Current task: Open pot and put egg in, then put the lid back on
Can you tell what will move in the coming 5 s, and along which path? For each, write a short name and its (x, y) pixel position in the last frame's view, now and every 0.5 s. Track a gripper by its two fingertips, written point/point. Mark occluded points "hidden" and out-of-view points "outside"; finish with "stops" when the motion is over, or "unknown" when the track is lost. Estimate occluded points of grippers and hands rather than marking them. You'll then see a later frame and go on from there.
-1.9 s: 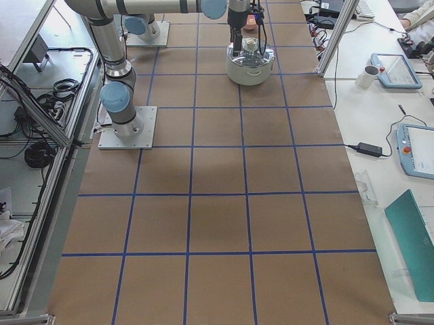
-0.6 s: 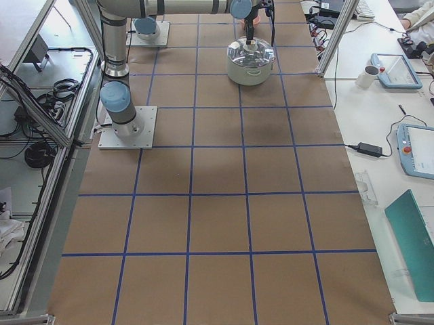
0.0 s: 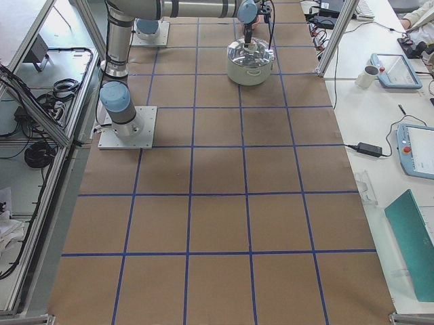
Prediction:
glass pot lid: (250, 52) (250, 52) (250, 52) (250, 51) (250, 50) (249, 50) (248, 49) (245, 56) (241, 66) stops
robot's left gripper: (255, 9)/(256, 17) (252, 14)/(252, 22) (251, 15)/(251, 22) (250, 16)/(251, 23) (250, 16)/(251, 24) stops
robot's right gripper: (245, 35)/(246, 47) (247, 37)/(247, 50) (248, 38)/(249, 50) (248, 41)/(248, 49) (248, 39)/(248, 45) (247, 35)/(248, 42) (246, 36)/(247, 43) (242, 49)/(244, 56) (239, 54)/(241, 61) stops

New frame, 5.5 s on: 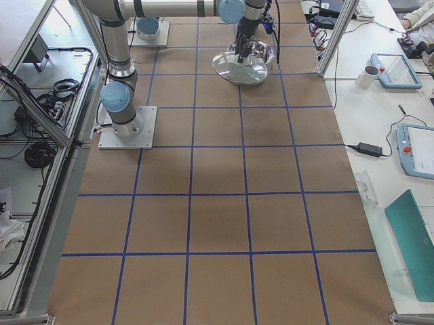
robot's left gripper: (252, 20)/(252, 26) (251, 22)/(251, 26) (252, 19)/(252, 22) (252, 9)/(253, 13) (254, 16)/(255, 20) (251, 36)/(254, 40) (248, 54)/(249, 58) (246, 58)/(248, 62) (246, 58)/(248, 62) (246, 53)/(250, 60) (243, 29)/(247, 36)

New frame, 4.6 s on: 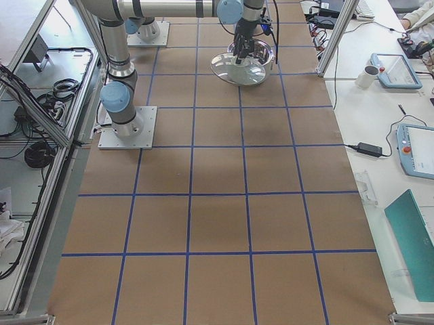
glass pot lid: (238, 68) (239, 64) (244, 55) (247, 51) (249, 51) (251, 51) (251, 51) (251, 51) (249, 51) (247, 52) (246, 52)
robot's left gripper: (247, 50)/(251, 58) (239, 20)/(244, 28) outside outside outside outside outside outside outside outside outside
robot's right gripper: (235, 57)/(238, 63) (237, 51)/(239, 58) (240, 42)/(243, 49) (244, 38)/(246, 45) (247, 38)/(249, 44) (249, 41)/(251, 48) (249, 42)/(251, 49) (249, 40)/(251, 47) (246, 38)/(248, 45) (242, 41)/(244, 47) (242, 42)/(244, 48)

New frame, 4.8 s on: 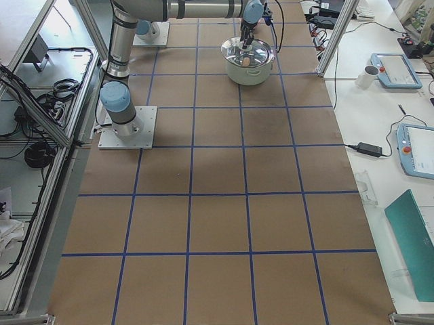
robot's right gripper: (242, 41)/(244, 48) (243, 42)/(245, 49) (244, 42)/(246, 48) (245, 42)/(247, 48) (246, 42)/(248, 49) (247, 41)/(249, 48) (248, 41)/(250, 47) (249, 40)/(251, 47) (248, 40)/(250, 46) (247, 38)/(250, 46) (246, 27)/(251, 40)

